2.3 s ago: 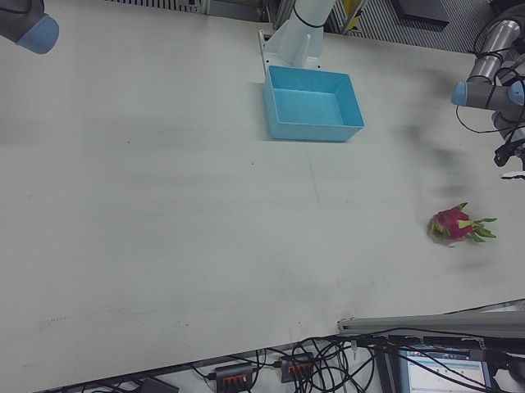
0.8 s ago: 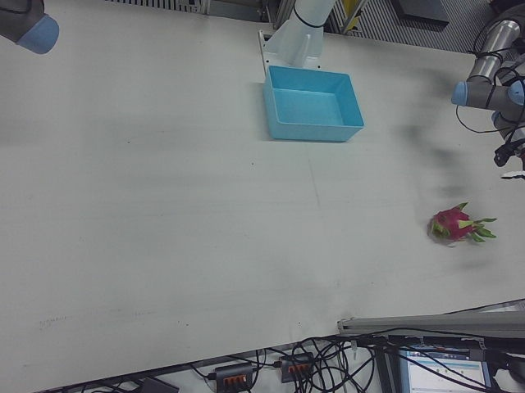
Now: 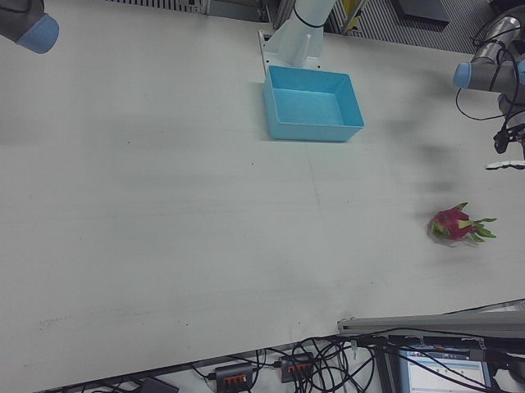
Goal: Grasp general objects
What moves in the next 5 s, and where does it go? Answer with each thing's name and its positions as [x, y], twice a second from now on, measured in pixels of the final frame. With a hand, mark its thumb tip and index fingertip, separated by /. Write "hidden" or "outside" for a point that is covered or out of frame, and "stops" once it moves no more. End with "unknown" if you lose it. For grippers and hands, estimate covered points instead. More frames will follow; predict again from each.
white five-fingered robot hand: [486, 168]/[523, 205] [479, 179]/[516, 216] [473, 191]/[506, 228] [466, 201]/[495, 238] [446, 196]/[466, 236] [446, 197]/[464, 236] [445, 201]/[464, 238] [441, 205]/[462, 241] [439, 208]/[461, 242] [440, 209]/[463, 241] [447, 204]/[474, 237]

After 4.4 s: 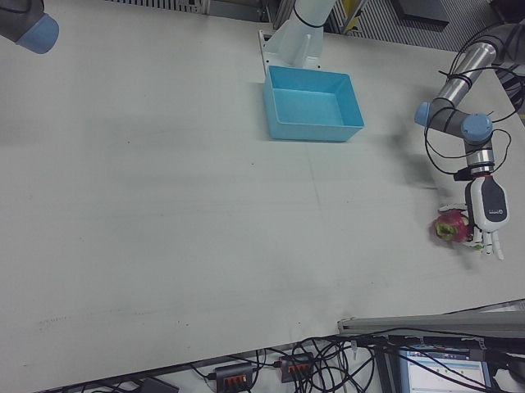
pink dragon fruit: [456, 228] [465, 222] [474, 217] [483, 210] [490, 189] [462, 155] [423, 123] [371, 91] [341, 73] [334, 67] [323, 75]
white five-fingered robot hand: [438, 210]/[460, 242] [445, 206]/[471, 238] [452, 201]/[482, 234] [458, 194]/[493, 229] [461, 169]/[494, 209] [436, 141]/[458, 175] [402, 112]/[414, 141] [359, 81]/[359, 107] [333, 62]/[328, 87] [326, 57]/[320, 82] [329, 56]/[319, 80]

